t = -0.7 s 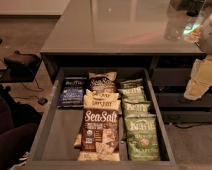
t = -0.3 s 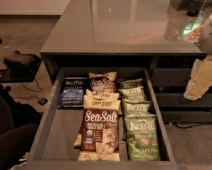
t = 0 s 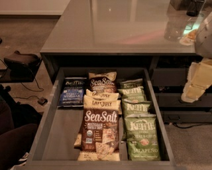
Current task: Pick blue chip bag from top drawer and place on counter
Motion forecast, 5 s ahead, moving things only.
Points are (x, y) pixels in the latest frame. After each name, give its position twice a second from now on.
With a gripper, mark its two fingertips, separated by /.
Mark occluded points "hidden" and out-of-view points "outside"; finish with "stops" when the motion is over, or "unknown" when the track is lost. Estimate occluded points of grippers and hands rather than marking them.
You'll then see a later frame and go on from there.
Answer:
robot gripper: (186, 100)/(181, 42) (160, 113)/(149, 67) (137, 114)/(129, 76) (116, 108)/(114, 75) (97, 99)/(99, 69) (80, 98)/(84, 68) (64, 99)/(70, 70) (61, 97)/(67, 69) (59, 96)/(65, 68) (60, 96)/(67, 70) (62, 100)/(71, 75)

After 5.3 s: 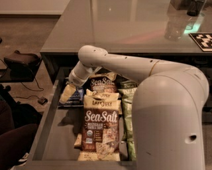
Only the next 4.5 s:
blue chip bag: (73, 92) (73, 92) (73, 91) (72, 91) (72, 91) (72, 90) (73, 90) (71, 88) (65, 84) (77, 71)
robot gripper: (62, 103)/(70, 78) (64, 107)/(69, 81) (67, 111)/(71, 84) (68, 109)/(72, 86) (70, 107)/(73, 88) (71, 103)/(73, 90) (72, 100)/(73, 91) (70, 97)/(72, 91) (65, 95)/(67, 86) (79, 86)/(81, 74)

